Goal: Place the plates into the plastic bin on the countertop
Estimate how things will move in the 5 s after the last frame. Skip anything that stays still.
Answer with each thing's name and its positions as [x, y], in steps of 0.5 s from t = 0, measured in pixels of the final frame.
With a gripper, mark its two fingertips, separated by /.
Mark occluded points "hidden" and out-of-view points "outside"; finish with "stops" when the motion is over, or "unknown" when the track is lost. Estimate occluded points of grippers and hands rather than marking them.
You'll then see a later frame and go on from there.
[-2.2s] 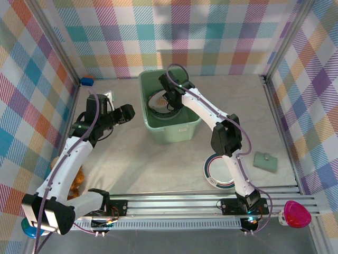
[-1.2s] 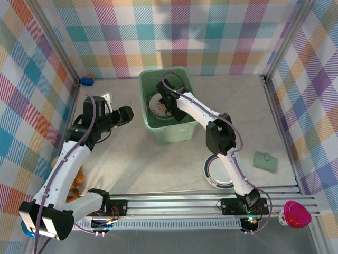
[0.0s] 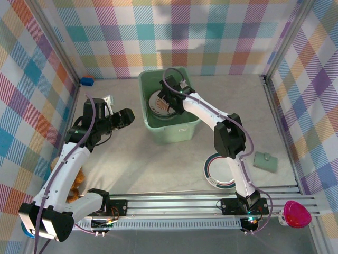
white plate with green and red rim: [223, 170] [223, 170] [223, 170] [223, 170] [221, 171] [219, 171] [217, 172] [216, 173] [216, 173] [218, 165] [220, 158]
robot's left gripper: [120, 119]/[132, 114] [122, 120]/[133, 115] [130, 123]/[141, 119] [129, 124]/[140, 121] [130, 126]/[142, 124] [130, 126]/[142, 124] [131, 126]/[143, 124] [132, 126]/[144, 123] [132, 127]/[144, 124] [129, 127]/[141, 124] [128, 127]/[140, 125]
robot's right gripper: [166, 95]/[179, 106] [169, 91]/[185, 100] [224, 116]/[238, 129] [232, 146]/[244, 161] [228, 151]/[240, 163] [225, 152]/[236, 162] [223, 151]/[233, 162] [225, 152]/[235, 161] [220, 141]/[230, 154] [209, 146]/[220, 160] [207, 138]/[218, 151]

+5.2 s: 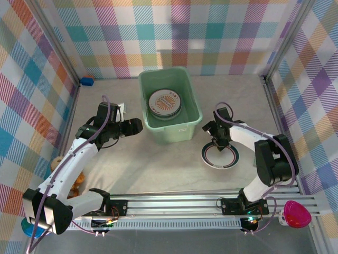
white plate with green and red rim: [220, 155] [219, 154] [219, 153] [219, 153] [219, 153] [218, 152] [219, 149] [226, 133] [203, 107] [176, 87] [167, 96]
robot's left gripper: [128, 128]/[140, 125] [127, 129]/[140, 126] [128, 128]/[140, 126] [129, 127]/[141, 125] [129, 128]/[141, 125] [129, 127]/[141, 124] [128, 127]/[140, 123] [127, 126]/[139, 123] [126, 124]/[138, 120] [125, 122]/[137, 118] [123, 121]/[134, 117]
robot's right gripper: [206, 131]/[217, 145] [204, 124]/[216, 136] [225, 132]/[235, 141] [229, 155]/[239, 164] [228, 157]/[235, 164] [230, 159]/[234, 162] [233, 156]/[234, 157] [240, 143]/[240, 143] [232, 97]/[232, 97] [189, 89]/[189, 89] [179, 98]/[179, 99]

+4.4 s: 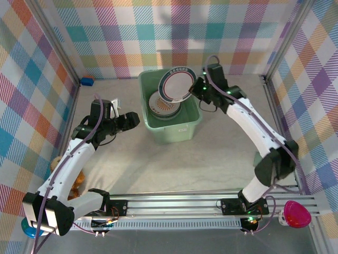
white plate with green and red rim: [177, 85] [169, 94] [166, 96] [165, 94] [164, 97] [163, 99] [164, 101] stops
robot's left gripper: [126, 123]/[137, 118] [123, 122]/[135, 117] [119, 123]/[131, 118] [118, 123]/[130, 118] [117, 123]/[129, 119] [117, 123]/[128, 119] [117, 124]/[129, 119] [117, 124]/[129, 119] [113, 122]/[125, 118] [100, 132]/[116, 129] [105, 134]/[120, 131]
robot's right gripper: [194, 88]/[194, 88] [179, 96]/[179, 96] [176, 101]/[176, 101] [174, 99]/[174, 99] [171, 102]/[171, 103] [168, 103]/[170, 106] [163, 98]/[173, 113] [161, 94]/[175, 106] [163, 83]/[182, 86] [223, 120]/[243, 122] [222, 127]/[240, 128]

